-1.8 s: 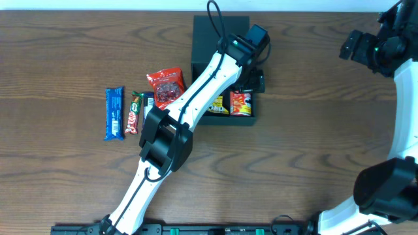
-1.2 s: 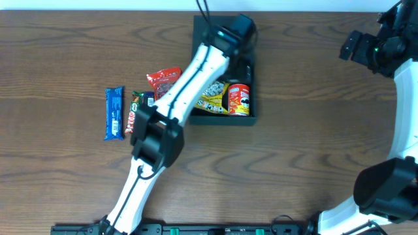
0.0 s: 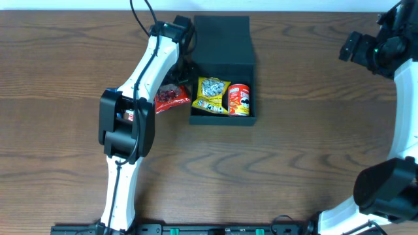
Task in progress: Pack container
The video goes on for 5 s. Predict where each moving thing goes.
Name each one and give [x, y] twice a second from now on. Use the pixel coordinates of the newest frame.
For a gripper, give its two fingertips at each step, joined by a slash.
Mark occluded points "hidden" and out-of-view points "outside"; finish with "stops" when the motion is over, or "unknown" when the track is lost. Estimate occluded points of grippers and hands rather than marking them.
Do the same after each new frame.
red snack bag: [168, 89] [168, 89] [167, 84] [179, 77] [210, 79] [215, 88] [212, 99] [211, 97] stops
robot's left gripper: [160, 90]/[188, 84] [163, 95]/[179, 90] [167, 90]/[173, 89] [169, 74]/[174, 73] [209, 82]/[216, 82] [208, 98]/[214, 98] [207, 104]/[215, 104] [199, 108]/[218, 108] [203, 78]/[227, 77] [158, 58]/[182, 55] [153, 78]/[173, 87]

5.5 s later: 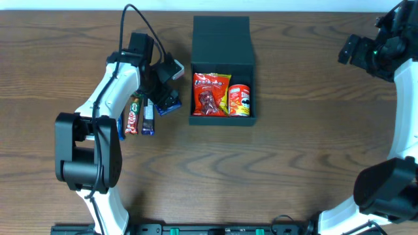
blue Eclipse gum pack: [168, 104] [168, 104] [168, 104] [168, 104] [168, 102] [184, 62] [193, 38] hidden hidden [240, 79] [239, 80]
robot's left gripper: [159, 85]/[176, 102] [160, 92]/[175, 110] [161, 94]/[175, 110] [163, 98]/[173, 110] [166, 97]/[172, 105] [166, 67]/[175, 71] [223, 45]/[229, 54] [241, 57]/[242, 68] [241, 60]/[242, 71] [241, 64]/[242, 75] [240, 49]/[244, 79]

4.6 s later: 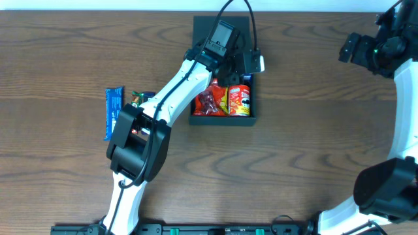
robot's left gripper: [241, 57]/[243, 78] [236, 53]/[239, 69] [232, 68]/[232, 68] [228, 74]/[229, 74] [229, 77]/[229, 77] [232, 78]/[233, 79] [232, 78]/[233, 78] [232, 78]/[233, 78] [231, 78]/[232, 78] [231, 72]/[232, 72] [233, 68]/[234, 68]
robot's right gripper: [342, 51]/[374, 63] [342, 51]/[374, 63] [342, 51]/[374, 63] [341, 51]/[374, 63] [341, 51]/[374, 63] [341, 51]/[374, 63] [307, 98]/[307, 98] [267, 104]/[267, 104] [254, 102]/[254, 102] stops

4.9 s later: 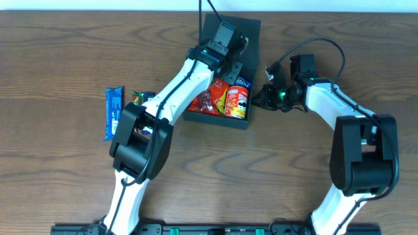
robot's left gripper: [232, 68]/[233, 68] [235, 71]/[236, 72] [233, 84]/[234, 84] [233, 85]/[233, 85] [235, 65]/[235, 65] [233, 78]/[234, 78] [232, 71]/[232, 71] [177, 32]/[178, 32] [127, 71]/[128, 72] [124, 96]/[124, 96] [108, 104]/[130, 103]
robot's right gripper: [252, 102]/[252, 102] [252, 102]/[252, 102] [252, 102]/[252, 102] [252, 102]/[252, 102] [251, 102]/[251, 102] [251, 103]/[251, 103] [255, 102]/[255, 102] [279, 83]/[279, 83] [285, 81]/[285, 81] stops

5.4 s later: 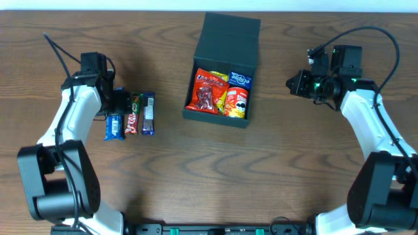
bright blue snack bar: [114, 114] [114, 114] [114, 113] [125, 110] [155, 101] [184, 92] [200, 86] [197, 87] stops
robot's left gripper: [98, 109]/[126, 107] [103, 114]/[123, 112] [108, 112]/[119, 111] [104, 103]/[116, 102] [136, 52]/[148, 53] [199, 74]/[211, 76] [196, 87]/[209, 88] [198, 59]/[225, 62] [194, 82]/[195, 83] [194, 97]/[195, 97] [192, 106]/[193, 106]
robot's right gripper: [288, 83]/[288, 83] [288, 83]/[288, 83] [288, 83]/[288, 83] [288, 83]/[288, 83] [301, 82]/[301, 82] [303, 83]/[303, 83] stops

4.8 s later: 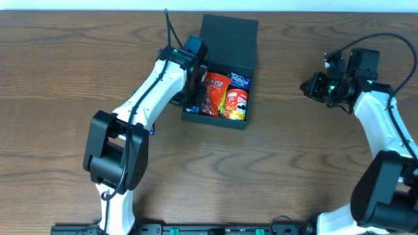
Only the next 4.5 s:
dark navy chocolate bar: [148, 113] [148, 113] [148, 113] [148, 113] [148, 113] [150, 113] [151, 93] [168, 89] [188, 91] [208, 93]
robot's left gripper: [192, 105]/[193, 105] [191, 79]/[192, 79] [138, 92]/[139, 92] [139, 113]/[158, 112] [143, 114]/[157, 113] [146, 118]/[155, 118] [147, 111]/[154, 110] [204, 74]/[211, 76] [211, 92]/[218, 93] [207, 93]/[214, 94]

